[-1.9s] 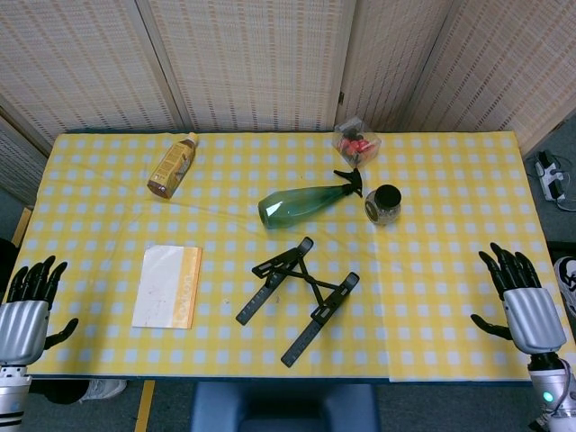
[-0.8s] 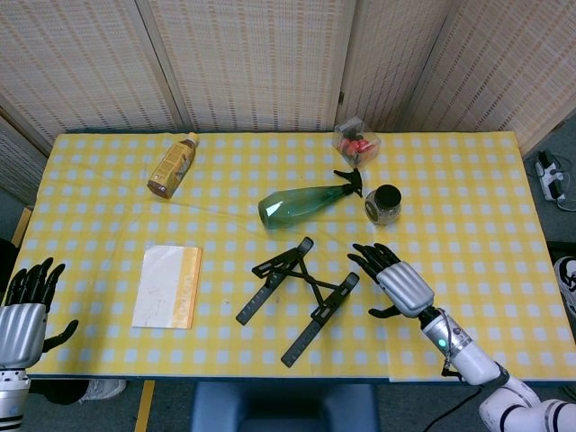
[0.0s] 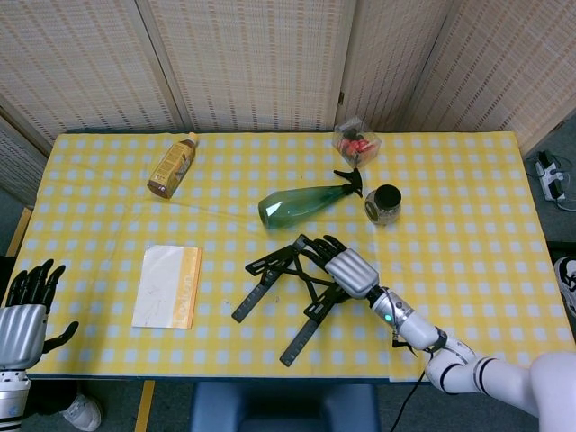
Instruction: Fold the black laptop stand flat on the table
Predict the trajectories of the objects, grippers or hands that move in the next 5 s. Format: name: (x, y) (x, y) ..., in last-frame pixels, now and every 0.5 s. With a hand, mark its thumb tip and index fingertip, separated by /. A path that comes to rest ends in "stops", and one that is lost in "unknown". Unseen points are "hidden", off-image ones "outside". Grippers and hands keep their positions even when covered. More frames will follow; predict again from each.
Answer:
black laptop stand: (295, 292) (283, 287) (279, 285) (279, 283) (278, 284) (286, 285) (295, 276) (297, 274) stops
left robot hand: (77, 322)/(64, 266) (78, 322)/(66, 265) (79, 321)/(67, 265) (79, 321)/(67, 264) (82, 319)/(70, 263) (85, 318)/(74, 262) (90, 315)/(80, 259) (93, 315)/(84, 258) stops
right robot hand: (326, 300)/(300, 251) (321, 299)/(292, 250) (313, 303)/(286, 253) (300, 293)/(279, 247) (304, 281)/(280, 238) (319, 277)/(295, 228) (337, 265)/(315, 209) (345, 270)/(324, 216) (344, 272)/(323, 216) (345, 273)/(333, 219) (347, 279)/(341, 230)

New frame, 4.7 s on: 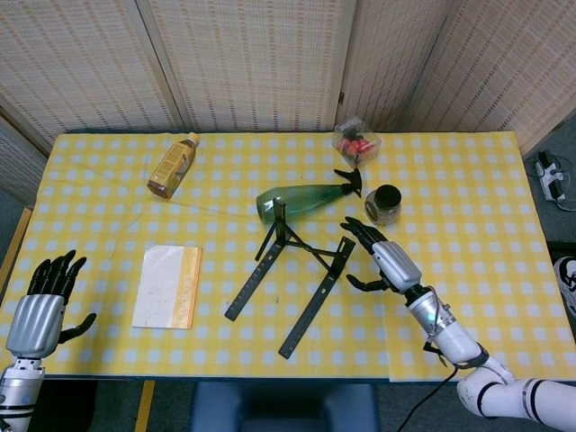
black laptop stand: (293, 271) (293, 271) (293, 271) (294, 269) (299, 265) (300, 264) (294, 271) (278, 284) (274, 304) (292, 307) (287, 305)
right robot hand: (347, 275)/(340, 224) (347, 282)/(342, 233) (339, 274)/(333, 234) (339, 271)/(333, 240) (342, 265)/(335, 242) (343, 259)/(334, 241) (334, 267)/(321, 246) (318, 283)/(297, 258) (310, 303)/(286, 274) (328, 299)/(305, 257) (323, 290)/(302, 239)

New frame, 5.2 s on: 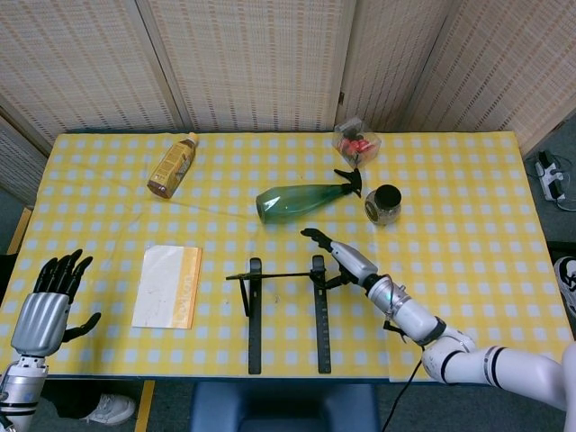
black laptop stand: (284, 304) (288, 294) (288, 294) (288, 294) (288, 294) (288, 294) (286, 291) stops
left robot hand: (99, 314)/(92, 257) (96, 315)/(87, 258) (124, 308)/(121, 250) (184, 299)/(189, 240) (235, 293)/(242, 233) (249, 284)/(258, 225) (248, 274)/(256, 216) (247, 272)/(254, 220) (247, 272)/(249, 233) (247, 269)/(247, 237) (247, 266)/(249, 237)
right robot hand: (320, 286)/(301, 232) (322, 274)/(310, 221) (331, 280)/(323, 219) (351, 280)/(347, 212) (360, 283)/(357, 215) (362, 283)/(361, 216) (364, 284)/(362, 218) (364, 286)/(362, 220) (365, 286)/(363, 220) (365, 289)/(363, 224) (363, 292)/(357, 230)

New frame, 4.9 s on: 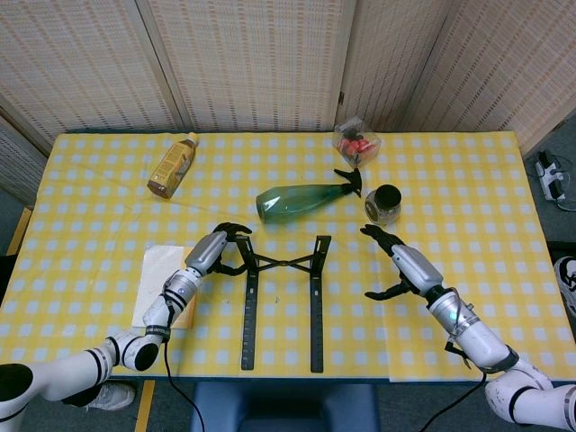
black laptop stand: (284, 291) (284, 289) (284, 289) (284, 289) (284, 288) (284, 289) (284, 291) (284, 294) (284, 301) (285, 311) (285, 311)
left robot hand: (247, 266)/(248, 239) (247, 268)/(252, 233) (239, 269)/(244, 232) (237, 269)/(241, 233) (234, 269)/(238, 233) (233, 269)/(236, 232) (231, 268)/(235, 230) (220, 269)/(222, 225) (203, 268)/(206, 221) (205, 274)/(215, 225) (228, 286)/(250, 238)
right robot hand: (365, 293)/(360, 229) (354, 288)/(347, 233) (331, 273)/(330, 237) (323, 267)/(324, 237) (322, 267)/(322, 236) (322, 267)/(321, 237) (321, 268)/(321, 240) (326, 268)/(315, 230) (345, 304)/(326, 266) (353, 315)/(331, 280) (339, 325)/(316, 297)

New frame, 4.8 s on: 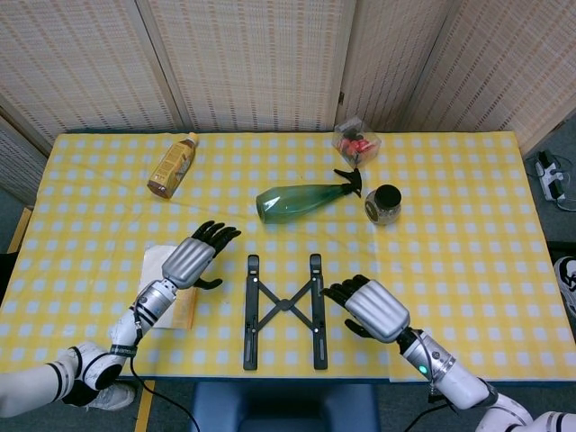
left robot hand: (221, 281)/(240, 232) (239, 293)/(265, 247) (240, 295)/(265, 248) (241, 297)/(265, 250) (243, 300)/(266, 252) (249, 306)/(273, 258) (259, 312)/(283, 263) (259, 310)/(281, 258) (243, 298)/(261, 245) (235, 295)/(250, 241) (230, 291)/(244, 236)
right robot hand: (346, 321)/(322, 292) (329, 330)/(307, 305) (328, 329)/(311, 311) (323, 332)/(307, 312) (317, 333)/(302, 314) (308, 334)/(294, 316) (297, 336)/(283, 318) (286, 336)/(270, 321) (279, 336)/(256, 322) (277, 335)/(255, 320) (280, 332)/(259, 314)

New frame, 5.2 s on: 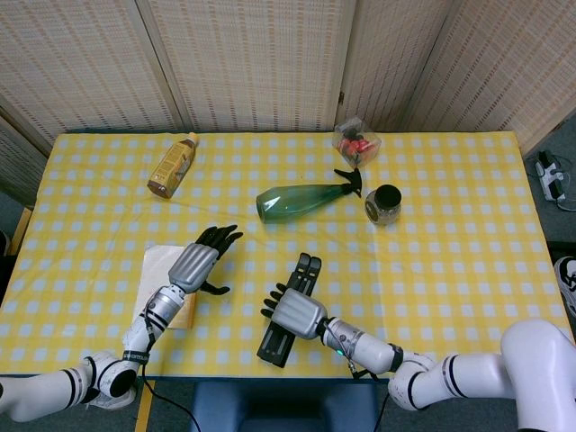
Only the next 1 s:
left robot hand: (229, 289)/(242, 234) (183, 272)/(184, 214) (106, 283)/(90, 223)
right robot hand: (281, 330)/(261, 311) (353, 292)/(324, 250) (452, 300)/(450, 246)

